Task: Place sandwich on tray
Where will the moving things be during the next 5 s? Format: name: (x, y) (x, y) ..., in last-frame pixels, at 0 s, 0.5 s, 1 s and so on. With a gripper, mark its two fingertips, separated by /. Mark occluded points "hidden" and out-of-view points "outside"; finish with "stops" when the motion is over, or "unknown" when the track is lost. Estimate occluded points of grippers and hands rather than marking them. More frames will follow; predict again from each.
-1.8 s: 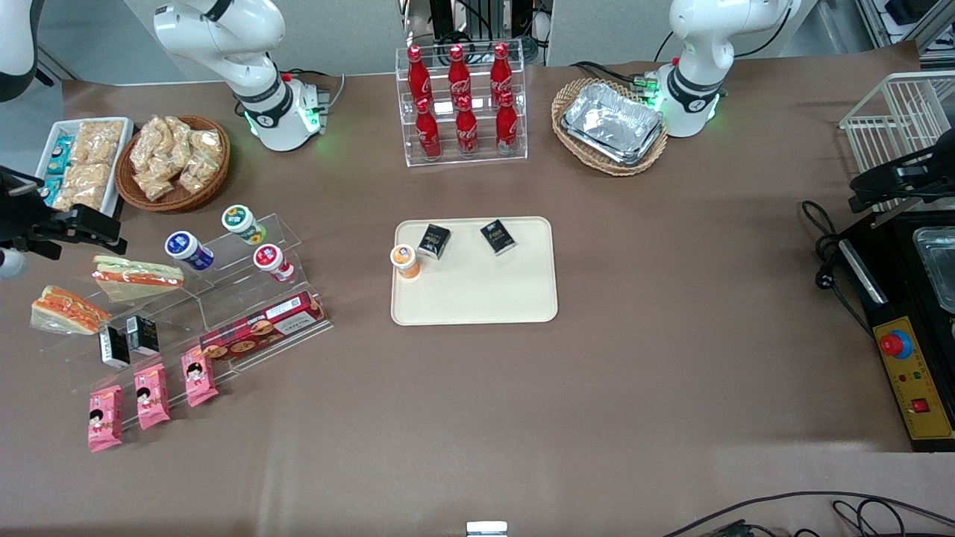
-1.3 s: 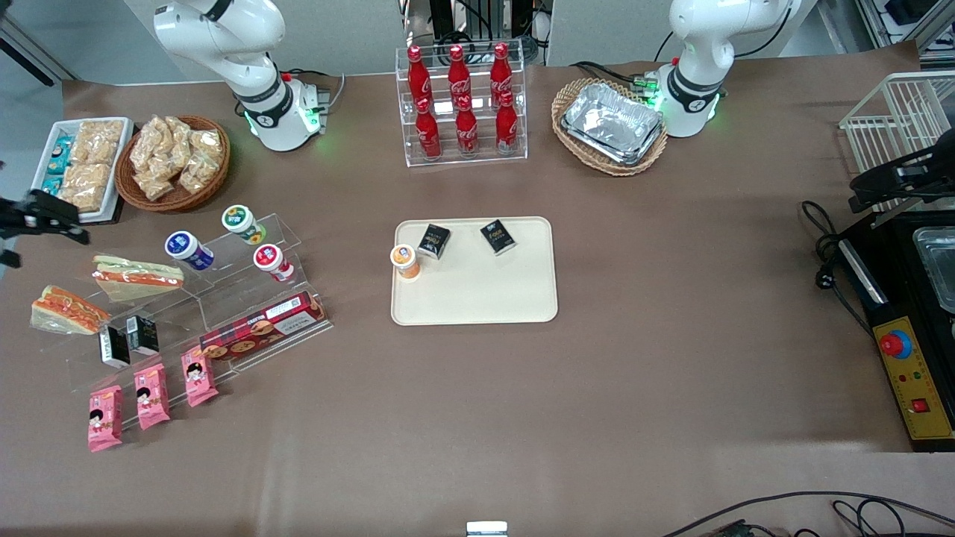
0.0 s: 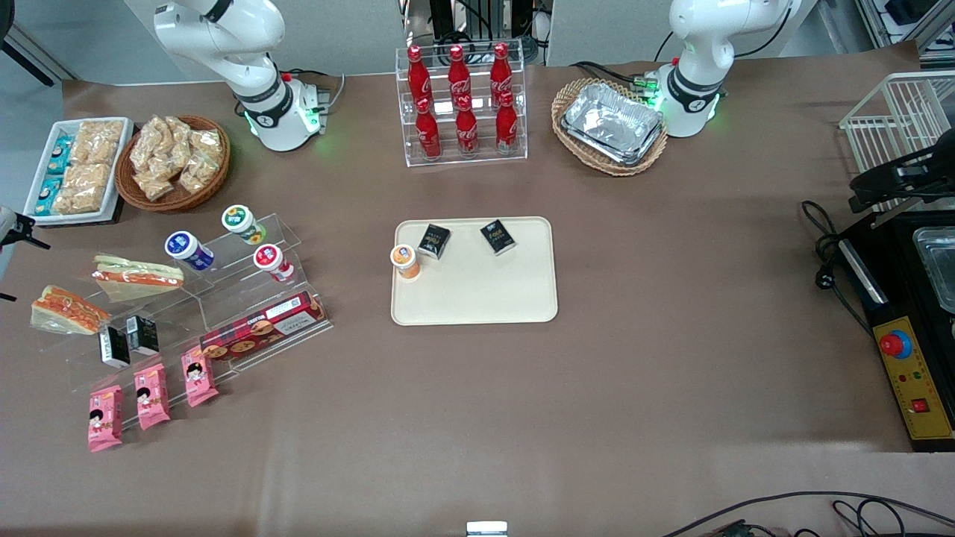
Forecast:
wrapped sandwich: (67, 310) (67, 310) (67, 310) (67, 310) (67, 310) (67, 310) (67, 310) (69, 312) (64, 310) (37, 297) (30, 278)
black two-finger gripper: (16, 300)/(49, 248) (28, 303)/(56, 251) (40, 306)/(62, 255) (34, 312)/(57, 264) (34, 322)/(61, 275) (45, 326)/(71, 281) (59, 330)/(82, 289) (61, 327)/(80, 294) (46, 318)/(63, 292) (20, 303)/(34, 279) (20, 279)/(30, 261)

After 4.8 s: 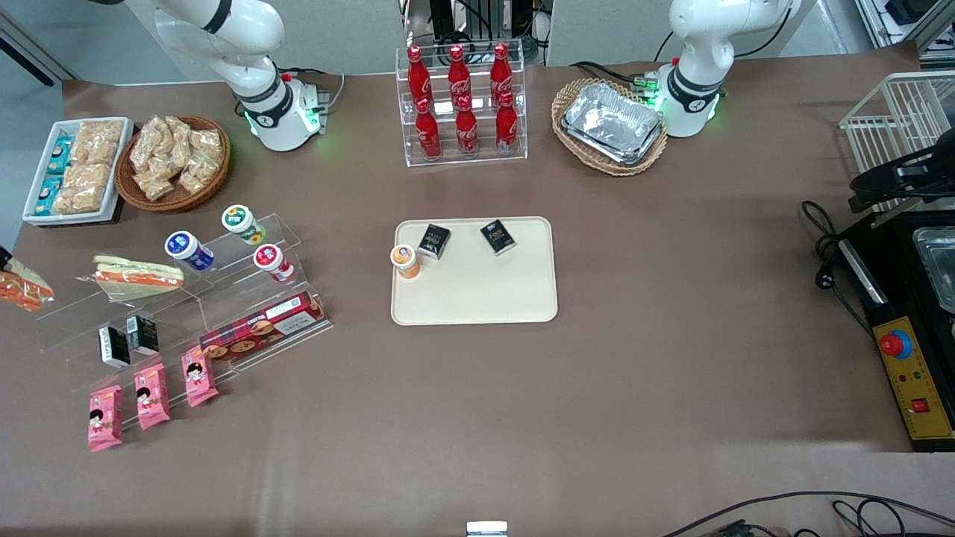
wrapped sandwich: (15, 286) (49, 267) (181, 243) (308, 225) (407, 231) (470, 255) (480, 274) (478, 280) (481, 283) stops
black two-finger gripper: (0, 289)/(12, 268) (46, 266)/(53, 251) (184, 249)/(190, 235) (315, 239)/(320, 225) (407, 251)/(417, 241) (451, 276)/(469, 273) (449, 282)/(465, 292) (450, 284)/(464, 297) (453, 286)/(467, 300) (452, 284)/(469, 302) (447, 281)/(469, 309)

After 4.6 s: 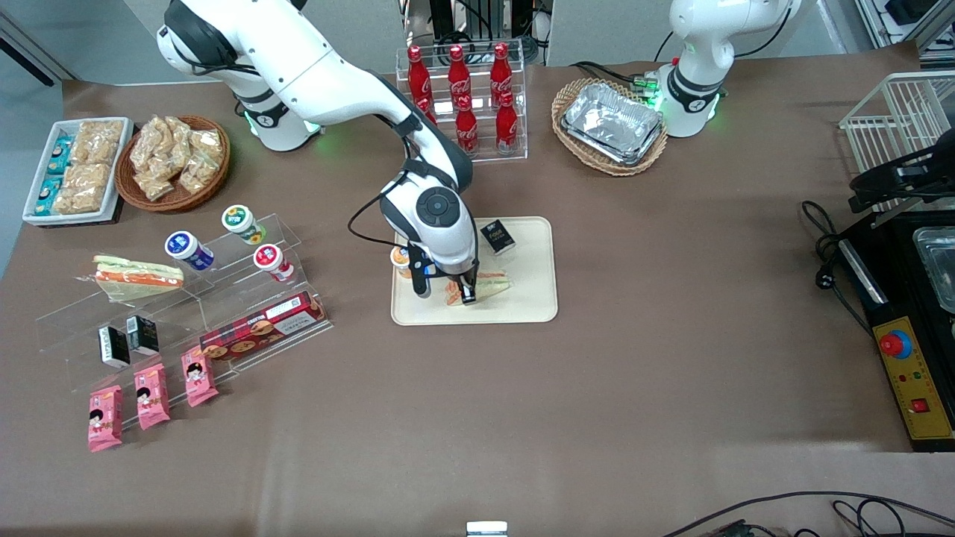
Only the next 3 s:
black two-finger gripper: (451, 283)/(469, 303) (446, 280)/(469, 312) (441, 268)/(467, 294) (436, 255)/(466, 275) (420, 243)/(451, 255) (367, 235)/(386, 228) (325, 228)/(334, 207)

